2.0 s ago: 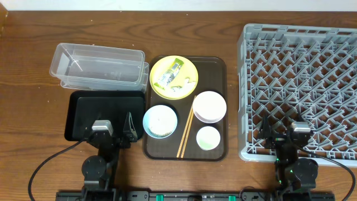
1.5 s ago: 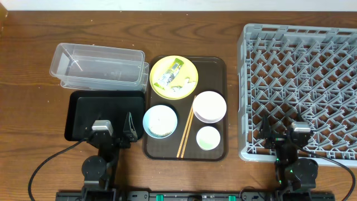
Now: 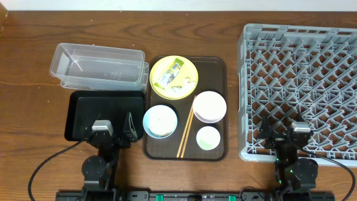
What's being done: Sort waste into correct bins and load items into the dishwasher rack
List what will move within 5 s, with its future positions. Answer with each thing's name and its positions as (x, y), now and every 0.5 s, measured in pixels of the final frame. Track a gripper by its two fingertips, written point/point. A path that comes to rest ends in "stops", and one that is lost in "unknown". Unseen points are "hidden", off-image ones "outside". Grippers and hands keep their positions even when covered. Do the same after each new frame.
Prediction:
robot's left gripper: (102, 115)/(129, 114) (102, 115)/(129, 114) (102, 115)/(129, 114) (102, 115)/(129, 114) (102, 115)/(129, 113) (104, 117)/(129, 114) (108, 110)/(134, 106) (107, 113)/(134, 110) (108, 100)/(136, 98) (132, 60)/(158, 64) (151, 53)/(176, 59)
robot's right gripper: (264, 113)/(296, 114) (264, 113)/(295, 114) (264, 113)/(296, 114) (264, 113)/(296, 114) (265, 113)/(296, 114) (267, 112)/(297, 114) (269, 105)/(301, 108) (267, 103)/(298, 106) stops

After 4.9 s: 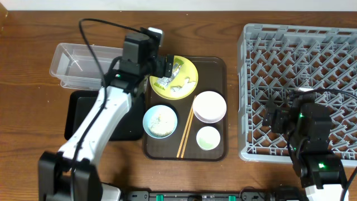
green snack wrapper: (169, 74) (169, 74) (172, 75) (151, 75) (129, 74) (113, 74) (121, 71) stops
robot's left gripper: (147, 51)/(173, 57) (162, 66)/(182, 72) (167, 76)/(178, 79) (172, 77)/(173, 77) (139, 51)/(139, 51) (107, 68)/(111, 62) (119, 61)/(131, 53) (163, 73)/(180, 78) (171, 90)/(182, 93) (172, 84)/(173, 84) (123, 61)/(124, 61)

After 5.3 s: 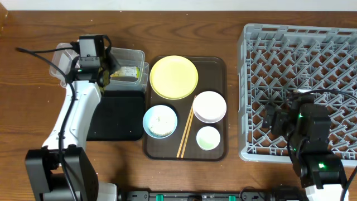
light blue bowl: (160, 122) (160, 122) (160, 122) (160, 122) (160, 122) (159, 119) (151, 111) (131, 106) (128, 108) (123, 105) (114, 105)
white rice: (161, 123) (161, 123) (161, 123) (161, 123) (161, 123) (160, 121) (152, 113) (130, 111) (125, 119) (121, 122) (120, 122)
robot's left gripper: (98, 67)/(110, 60) (113, 74)/(127, 69) (157, 100)/(171, 100) (172, 116)/(181, 117) (173, 119)/(179, 120) (175, 122)/(176, 122) (165, 109)/(166, 109) (141, 102)/(141, 102) (132, 107)/(132, 107) (122, 99)/(122, 99) (111, 98)/(111, 98)

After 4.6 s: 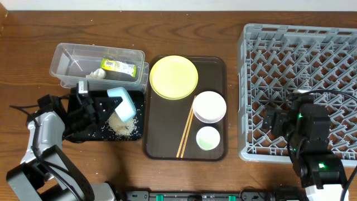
light blue bowl: (122, 104) (113, 105) (106, 101) (106, 101) (115, 103) (133, 106) (158, 113) (167, 118) (168, 118) hidden hidden
robot's left gripper: (121, 99)/(121, 99) (109, 98)/(109, 98) (106, 97)/(106, 97) (106, 97)/(106, 96) (105, 96)/(105, 96) (141, 102)/(141, 102) (173, 118)/(173, 118) (177, 123)/(183, 126) (182, 112)/(191, 117) (198, 131)/(207, 138) (200, 134)/(201, 135)

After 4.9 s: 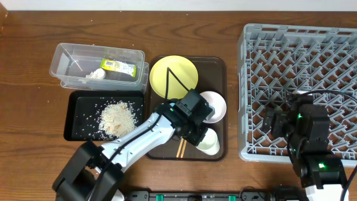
pale green-white cup: (208, 141) (200, 105) (197, 77) (209, 87) (216, 94) (217, 95) (219, 90) (231, 77) (255, 87) (280, 105) (304, 123)
robot's left gripper: (201, 136)/(202, 137) (182, 96)/(182, 96) (193, 80)/(194, 80) (204, 92)/(204, 91) (211, 98)/(211, 98) (211, 99)/(211, 99) (208, 98)/(210, 96) (183, 97)/(189, 95) (147, 96)/(157, 94) (143, 95)/(153, 93) (142, 96)/(153, 94)
robot's right gripper: (266, 108)/(298, 111) (266, 97)/(298, 99) (228, 108)/(247, 99) (217, 107)/(226, 90) (218, 109)/(222, 91) (219, 106)/(221, 93) (219, 100)/(224, 90) (230, 83)/(239, 78) (275, 88)/(292, 91) (318, 106)/(336, 115) (303, 121)/(319, 129)

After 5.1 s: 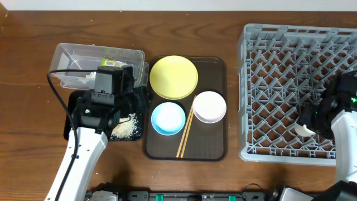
pale pink bowl: (210, 107) (210, 107) (210, 107) (209, 106) (209, 105) (209, 103) (235, 68) (278, 30) (281, 28) (274, 35) (268, 42)
robot's left gripper: (142, 96)/(153, 94) (142, 100)/(152, 97) (131, 108)/(142, 106) stops
robot's right gripper: (302, 121)/(318, 129) (295, 116)/(322, 132) (273, 68)/(295, 72) (220, 88)/(237, 84) (218, 103)/(225, 101) (222, 102)/(222, 102) (253, 55)/(253, 55) (303, 33)/(303, 33) (297, 27)/(297, 27) (290, 40)/(290, 40) (278, 51)/(280, 51)

